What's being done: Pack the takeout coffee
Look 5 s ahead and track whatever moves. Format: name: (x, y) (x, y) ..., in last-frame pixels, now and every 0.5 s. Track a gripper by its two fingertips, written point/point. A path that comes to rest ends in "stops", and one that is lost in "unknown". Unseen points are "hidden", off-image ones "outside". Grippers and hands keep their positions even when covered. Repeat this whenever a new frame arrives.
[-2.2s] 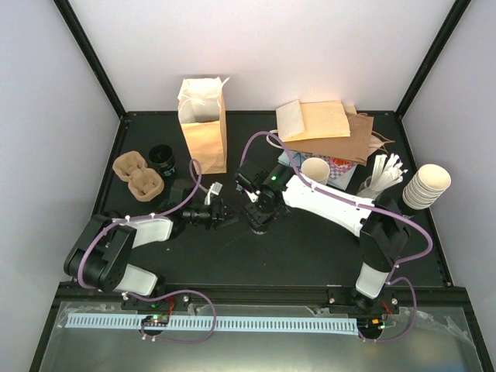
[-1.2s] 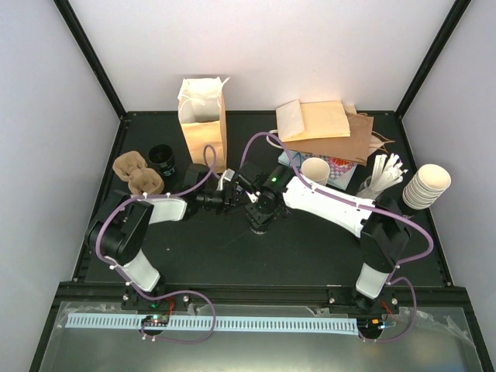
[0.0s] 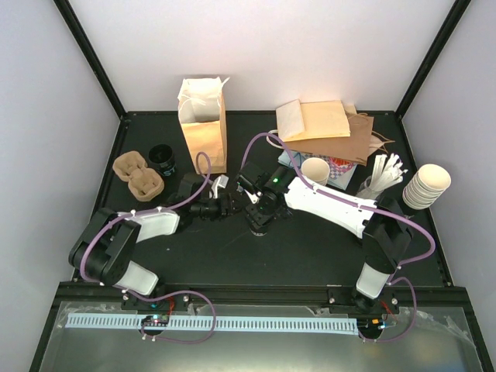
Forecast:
robot's left gripper: (242, 211)/(249, 207) (240, 216)/(248, 212) (241, 223)/(249, 220) (244, 224)/(252, 221) (241, 228)/(253, 225) (238, 218)/(249, 212) (245, 219)/(256, 213) (246, 217)/(257, 212) (243, 204)/(260, 207) (246, 202)/(270, 216) (254, 205)/(276, 219)
robot's right gripper: (253, 222)/(269, 210) (254, 223)/(270, 210) (254, 223)/(270, 211) (257, 224)/(273, 211) (257, 223)/(273, 211) (257, 223)/(272, 211) (255, 224)/(273, 209) (253, 221)/(275, 205) (269, 201)/(292, 192) (285, 196)/(303, 196) (293, 191)/(312, 193)

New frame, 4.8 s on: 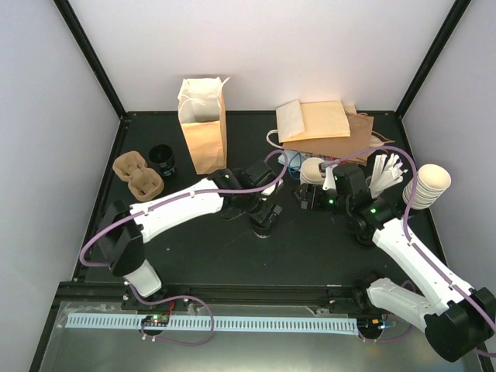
robot's left gripper: (253, 204)/(276, 219) (253, 207)/(274, 221) (255, 210)/(271, 226) (254, 215)/(267, 233) (254, 215)/(267, 233) (254, 215)/(267, 233) (254, 215)/(267, 233) (253, 216)/(266, 234) (253, 216)/(268, 232) (253, 209)/(270, 223) (251, 205)/(274, 223)
robot's right gripper: (293, 191)/(311, 193) (293, 192)/(312, 194) (284, 199)/(301, 202) (273, 209)/(283, 212) (268, 210)/(275, 213) (271, 214)/(278, 216) (273, 224)/(281, 225) (271, 226)/(280, 227) (282, 215)/(294, 215) (301, 201)/(316, 201) (300, 204)/(317, 204)

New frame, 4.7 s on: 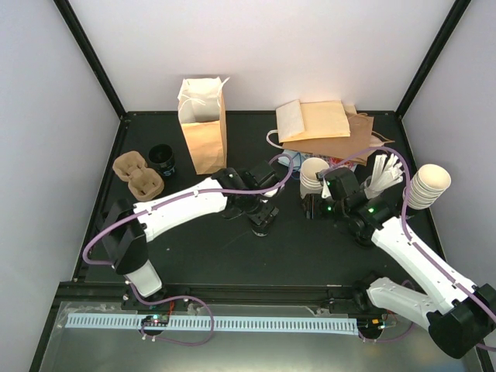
brown paper bag with white handles: (204, 126) (204, 126) (204, 126) (204, 126) (204, 126) (204, 126) (204, 126) (205, 126) (206, 126) (216, 144) (230, 169)
black lidded coffee cup: (262, 221) (262, 222) (261, 221) (261, 221) (261, 221) (262, 220) (264, 217) (267, 213) (272, 209) (277, 190) (281, 166)
robot's left gripper: (254, 206)/(271, 220) (250, 202)/(274, 220) (189, 153)/(219, 159) (155, 155)/(183, 149) (154, 155)/(181, 148) (151, 153)/(178, 145) (154, 121)/(179, 111) (165, 111)/(187, 105) (182, 119)/(191, 118) (199, 120)/(199, 120) (206, 152)/(207, 152)
robot's right gripper: (301, 203)/(316, 204) (296, 204)/(315, 202) (260, 214)/(285, 202) (248, 222)/(273, 208) (250, 224)/(273, 210) (251, 222)/(272, 210) (257, 217)/(278, 205) (261, 212)/(283, 200) (266, 210)/(288, 199) (272, 194)/(296, 182) (278, 167)/(304, 154)

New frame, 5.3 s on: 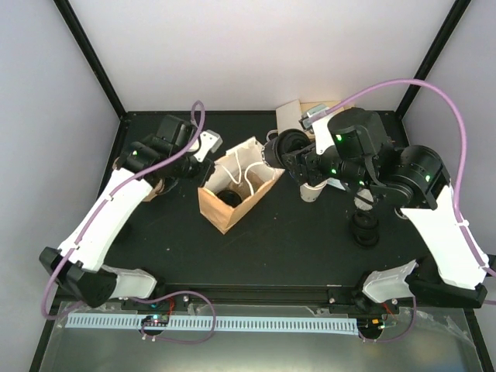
brown paper bag with white handles: (239, 186) (239, 195) (240, 207) (241, 218) (243, 222) (245, 225) (245, 225) (248, 233) (253, 233) (256, 236) (256, 240)
black lidded coffee cup: (284, 150) (271, 186) (261, 213) (261, 222) (264, 226) (264, 225) (263, 222) (263, 229) (266, 230) (267, 233) (268, 236)
second black lidded coffee cup: (229, 202) (228, 204) (227, 208) (228, 214) (232, 216) (234, 218) (233, 218) (233, 224) (234, 229) (237, 235) hidden
robot's left gripper: (213, 171)/(213, 171) (216, 175)/(216, 175) (225, 189)/(225, 190) (221, 198)/(222, 198) (224, 205)/(224, 205) (227, 207)/(227, 207) (229, 206)/(229, 206) (228, 204)/(228, 204) (228, 201)/(232, 215) (200, 149)/(227, 172) (221, 169)/(242, 177)
robot's right gripper: (285, 158)/(310, 145) (261, 188)/(281, 172) (253, 230)/(267, 208) (253, 243)/(261, 216) (259, 246)/(257, 220) (267, 245)/(262, 221) (258, 236)/(254, 211) (270, 241)/(266, 218) (269, 237)/(265, 214) (271, 240)/(268, 218) (269, 242)/(267, 222)

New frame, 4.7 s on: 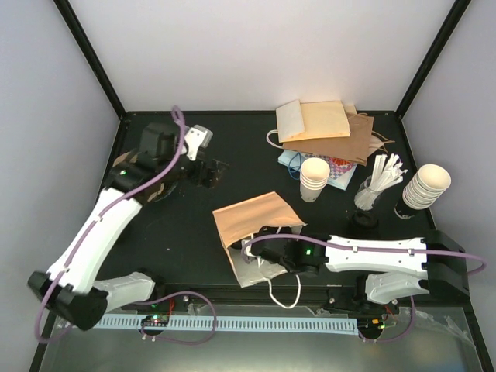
brown paper bag with white handles: (257, 239) (255, 241) (249, 245) (247, 246) (248, 245) (247, 244) (244, 244) (240, 244) (236, 244) stops
black lidded coffee cup: (268, 235) (268, 237) (264, 240) (262, 240) (261, 238) (261, 239) (257, 241) (254, 241) (251, 242) stops
robot's left gripper: (204, 156)/(228, 168) (228, 173)/(247, 178) (236, 186)/(253, 189) (244, 193)/(258, 193) (254, 196)/(264, 194) (262, 199)/(266, 198) stops
robot's right gripper: (271, 241)/(268, 219) (267, 245)/(264, 224) (259, 251)/(257, 230) (259, 247)/(259, 226) (258, 247)/(259, 226) (259, 247)/(259, 226) (257, 246)/(257, 226) (255, 245)/(255, 226) (251, 244)/(252, 225) (247, 243)/(249, 224) (247, 240)/(249, 221)

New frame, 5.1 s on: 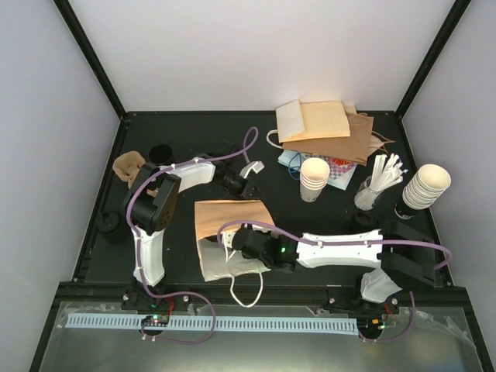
brown paper bag with white handles: (235, 240) (239, 246) (248, 253) (252, 248) (251, 234) (248, 229) (246, 227) (244, 222) (248, 231) (247, 227) (245, 221)
black lidded coffee cup: (252, 236) (257, 240) (265, 250) (268, 248) (267, 242) (264, 237) (263, 235) (262, 232) (265, 238) hidden hidden
second black lidded coffee cup: (216, 233) (218, 240) (229, 250) (235, 248) (234, 242) (232, 238) (232, 236) (231, 233) hidden (233, 236) hidden
robot's left gripper: (264, 201)/(264, 201) (259, 210)/(264, 210) (264, 209)/(274, 208) (244, 177)/(256, 174) (205, 158)/(219, 161) (206, 177)/(215, 190) (216, 191)/(221, 196) (216, 188)/(216, 188) (219, 189)/(219, 189) (215, 188)/(215, 188) (212, 186)/(212, 186)
robot's right gripper: (247, 239)/(249, 219) (250, 247)/(251, 224) (261, 263)/(261, 230) (266, 262)/(266, 229) (261, 255)/(266, 224) (258, 253)/(265, 225) (256, 251)/(263, 224) (256, 247)/(262, 218) (248, 245)/(251, 213) (242, 224)/(251, 189) (254, 210)/(272, 178)

